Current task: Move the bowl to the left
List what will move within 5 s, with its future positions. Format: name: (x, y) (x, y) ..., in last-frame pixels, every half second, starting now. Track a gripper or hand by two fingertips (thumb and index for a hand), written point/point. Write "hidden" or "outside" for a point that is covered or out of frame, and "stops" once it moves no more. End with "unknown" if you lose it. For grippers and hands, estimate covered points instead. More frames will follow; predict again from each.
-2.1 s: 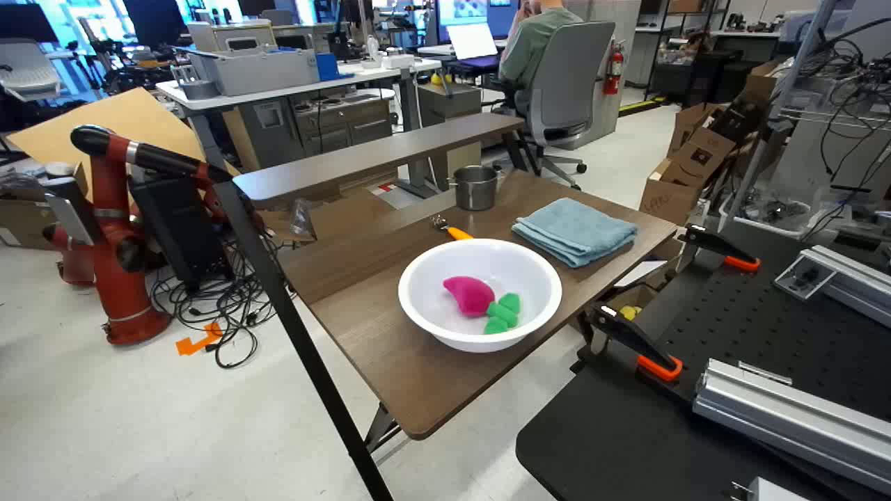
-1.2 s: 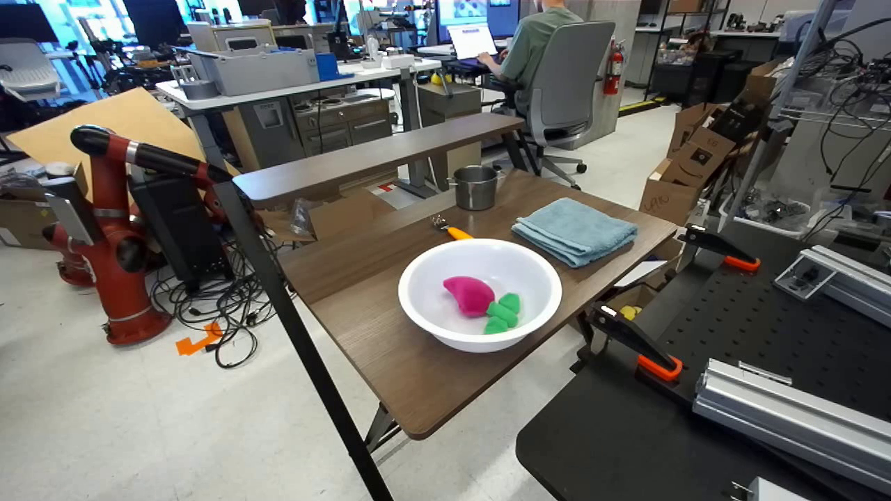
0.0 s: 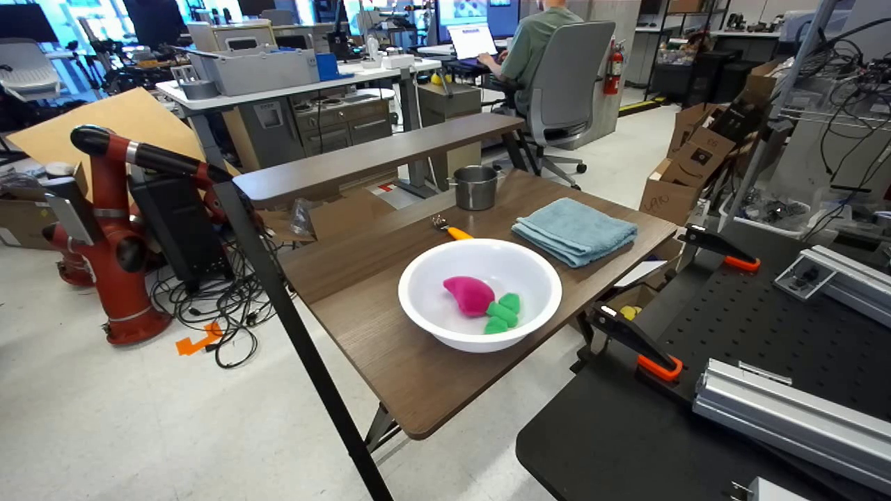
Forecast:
small steel pot: (475, 188) (475, 188) (475, 188) (475, 188) (484, 190) (511, 195) stops
human hand: outside outside outside (716, 215)/(697, 199) (527, 185)/(499, 161) (537, 184)/(523, 185) outside outside outside outside outside

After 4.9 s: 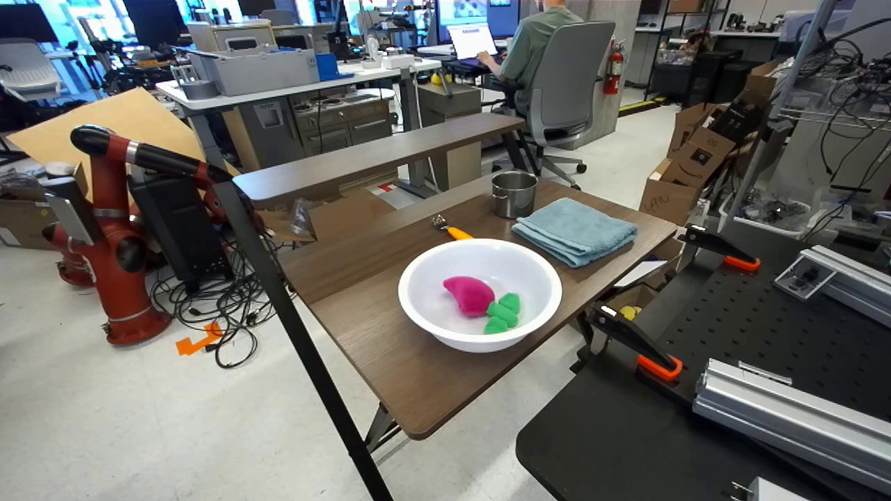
human hand: outside (844, 102)/(858, 118) (810, 143)/(814, 159) (808, 171)/(811, 185) (812, 185)/(818, 197) (803, 146)/(821, 156) (812, 111)/(823, 124) (816, 130)/(821, 144) (813, 164)/(814, 178) (790, 184)/(787, 195) (784, 200)/(781, 210)
gripper: outside outside outside (553, 7)/(555, 21) (568, 52)/(583, 58) (583, 61)/(597, 66) (580, 60)/(595, 65) (583, 92)/(606, 98) (588, 132)/(616, 141) (571, 139)/(598, 149) (550, 152)/(575, 163)

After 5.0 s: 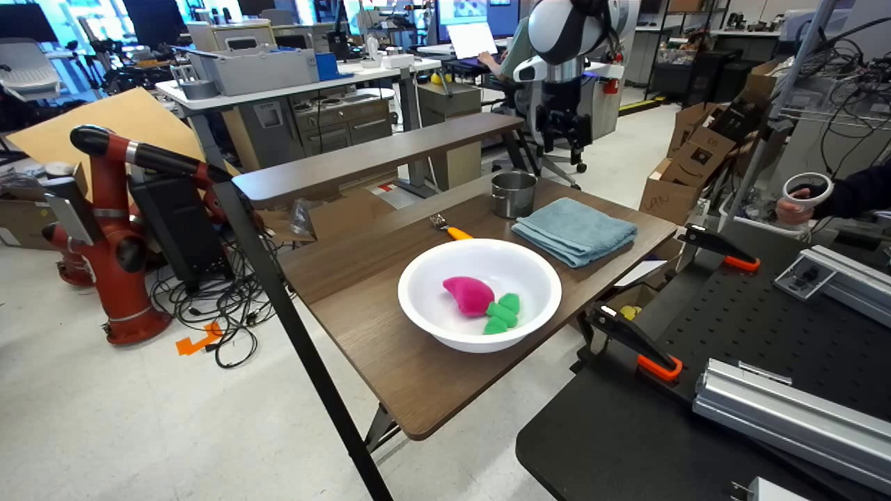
small steel pot: (514, 195) (514, 195) (504, 197) (493, 199) (476, 207) (459, 214) (442, 221) (428, 231) (414, 241) (402, 249) (402, 249)
human hand: (784, 200)/(781, 210) (784, 212)/(780, 225) (796, 209)/(786, 223) (808, 204)/(793, 221) (820, 202)/(804, 219) (831, 200)/(815, 216) (841, 197)/(824, 213) (844, 188)/(827, 206) (846, 180)/(829, 199) (853, 161)/(836, 180) (873, 113)/(852, 131)
gripper: (550, 152)/(575, 163) (531, 170)/(556, 182) (512, 180)/(538, 192) (497, 185)/(524, 197) (484, 197)/(512, 209) (465, 204)/(495, 216) (447, 212)/(479, 225) (425, 224)/(459, 240) (404, 228)/(440, 246) (404, 218)/(438, 238) (401, 181)/(436, 203)

